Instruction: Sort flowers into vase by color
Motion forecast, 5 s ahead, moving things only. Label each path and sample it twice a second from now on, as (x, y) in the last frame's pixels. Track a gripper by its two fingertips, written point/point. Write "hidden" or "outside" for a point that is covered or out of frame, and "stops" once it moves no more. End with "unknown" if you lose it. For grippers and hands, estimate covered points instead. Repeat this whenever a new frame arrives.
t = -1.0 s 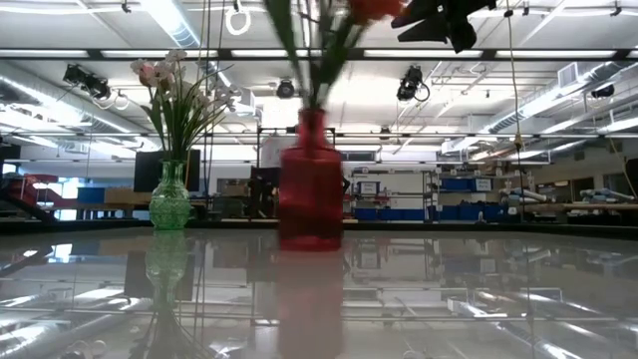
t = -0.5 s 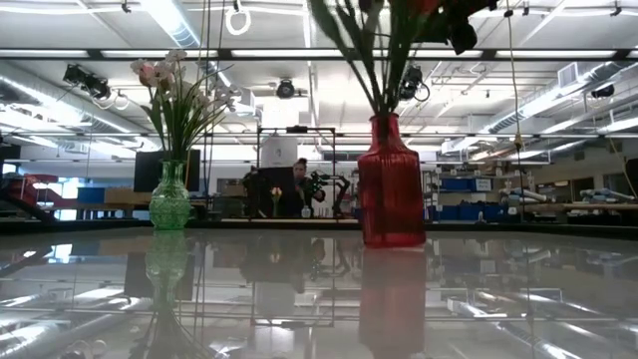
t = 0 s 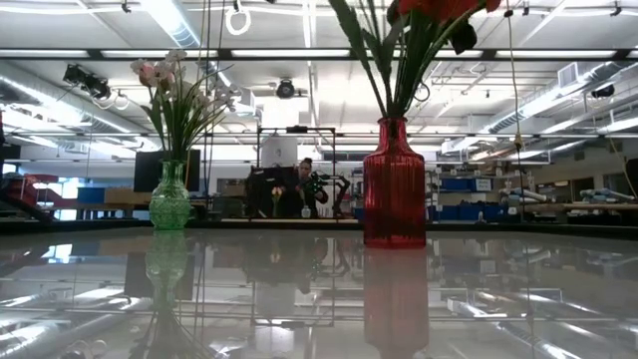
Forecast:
red glass vase with flowers: (394, 183) (402, 183) (399, 182) (399, 182) (399, 182) (359, 181) (308, 180) (288, 179) stops
robot's left gripper: outside (372, 9)/(374, 5) (347, 14)/outside (264, 16)/outside (206, 86)/(212, 62) (190, 109)/(194, 91) (190, 90)/(195, 72) (187, 28)/(187, 26) outside (160, 24)/(160, 24) (160, 62)/(160, 62)
robot's right gripper: (395, 26)/(402, 39) (395, 26)/(401, 39) (405, 45)/(412, 55) (462, 120)/(464, 130) (453, 143)/(447, 158) (407, 161)/(402, 176) (374, 131)/(372, 149) (424, 21)/(423, 26) outside outside outside

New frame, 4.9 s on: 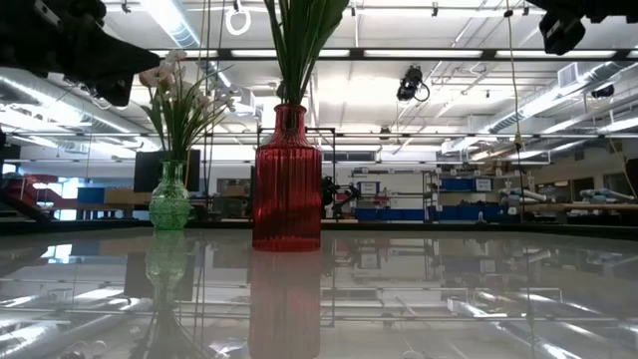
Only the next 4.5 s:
robot's left gripper: (157, 61)/(157, 61) (171, 86)/(171, 86) (167, 86)/(167, 86) (163, 94)/(162, 94) stops
robot's right gripper: outside (518, 35)/(518, 35) (509, 69)/(509, 69) (506, 80)/(506, 80) (507, 82)/(504, 86) stops

